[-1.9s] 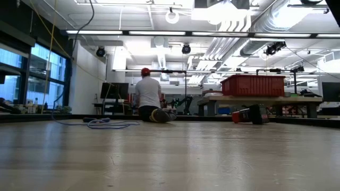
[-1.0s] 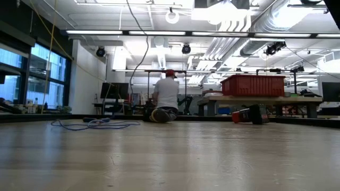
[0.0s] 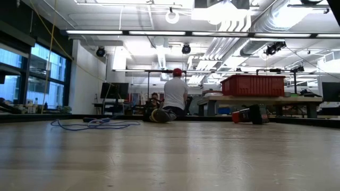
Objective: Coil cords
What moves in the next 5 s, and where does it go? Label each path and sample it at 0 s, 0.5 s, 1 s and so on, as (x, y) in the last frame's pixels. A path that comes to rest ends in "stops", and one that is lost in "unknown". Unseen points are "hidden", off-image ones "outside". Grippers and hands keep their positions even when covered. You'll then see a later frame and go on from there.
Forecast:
blue cord: (105, 110) (99, 107) (97, 101) (99, 99) (102, 100) (96, 97) (93, 95) (95, 95) (99, 94) (104, 94) (108, 96)

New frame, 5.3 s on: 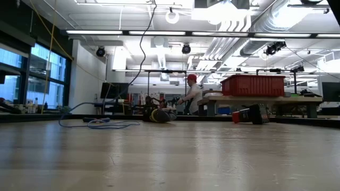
blue cord: (110, 99) (109, 98) (104, 93) (99, 91) (97, 90) (97, 89) (96, 89) (96, 90) (98, 92) (100, 94) (100, 94)

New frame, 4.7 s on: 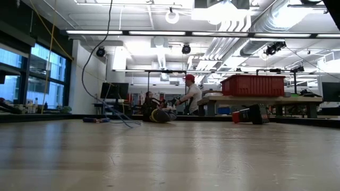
blue cord: (100, 94) (99, 94) (101, 95) (105, 98) (110, 99) (117, 100) (113, 91) (113, 89) (112, 89) (105, 89) (105, 90)

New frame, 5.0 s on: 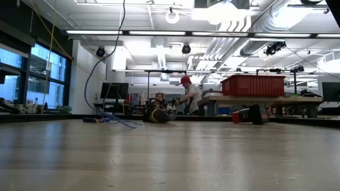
blue cord: (105, 90) (109, 90) (109, 90) (110, 90) (111, 90) (112, 90) (112, 91) (114, 91) (116, 90) (122, 90) (140, 90)

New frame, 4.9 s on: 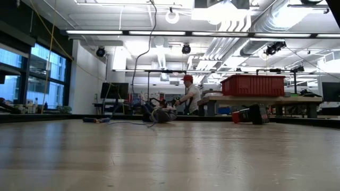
blue cord: (136, 89) (156, 92) (169, 96) stops

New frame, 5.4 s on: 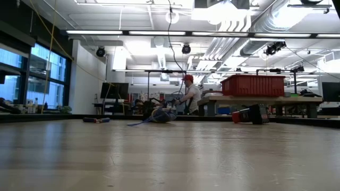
blue cord: (171, 95) (163, 94) (118, 85) (80, 69) (33, 98) (68, 108) (102, 117) (117, 120) (127, 121) (132, 118) (126, 129)

